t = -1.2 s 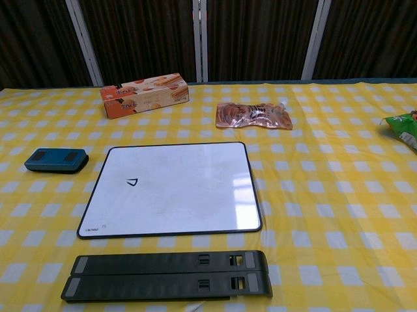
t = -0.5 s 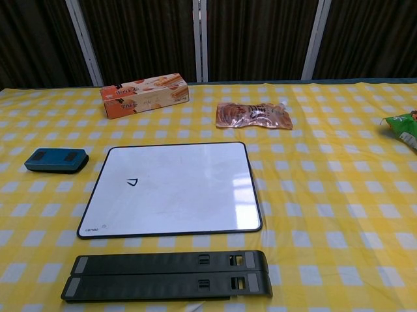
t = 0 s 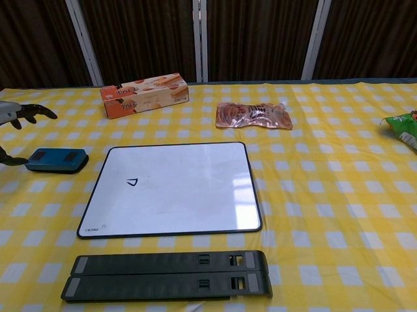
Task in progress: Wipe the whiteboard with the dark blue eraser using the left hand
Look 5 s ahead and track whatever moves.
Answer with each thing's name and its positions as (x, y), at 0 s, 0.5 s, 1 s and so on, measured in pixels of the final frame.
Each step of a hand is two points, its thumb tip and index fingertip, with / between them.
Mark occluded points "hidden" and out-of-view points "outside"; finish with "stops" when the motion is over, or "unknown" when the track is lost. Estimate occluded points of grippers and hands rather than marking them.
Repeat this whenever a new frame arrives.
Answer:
dark blue eraser: (57, 161) (57, 161) (57, 161) (66, 151) (112, 157) (145, 173) (155, 187) (148, 182) (139, 172) (150, 190) (139, 178)
left robot hand: (29, 161)/(57, 118) (47, 169)/(71, 142) (44, 171)/(66, 148) (52, 161)/(72, 139) (97, 166)/(118, 144) (130, 182)/(151, 161) (140, 195)/(162, 174) (133, 190)/(154, 169) (126, 181)/(144, 160) (136, 198)/(158, 176) (126, 187)/(145, 166)

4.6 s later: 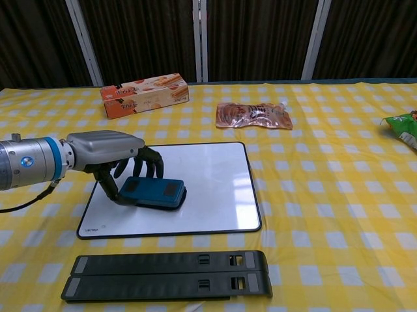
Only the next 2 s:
dark blue eraser: (152, 193) (136, 175) (109, 145) (61, 159) (58, 165)
left robot hand: (137, 201)/(160, 179) (123, 184)/(141, 162) (96, 155)/(113, 133) (48, 169)/(67, 148) (21, 133)/(48, 68)

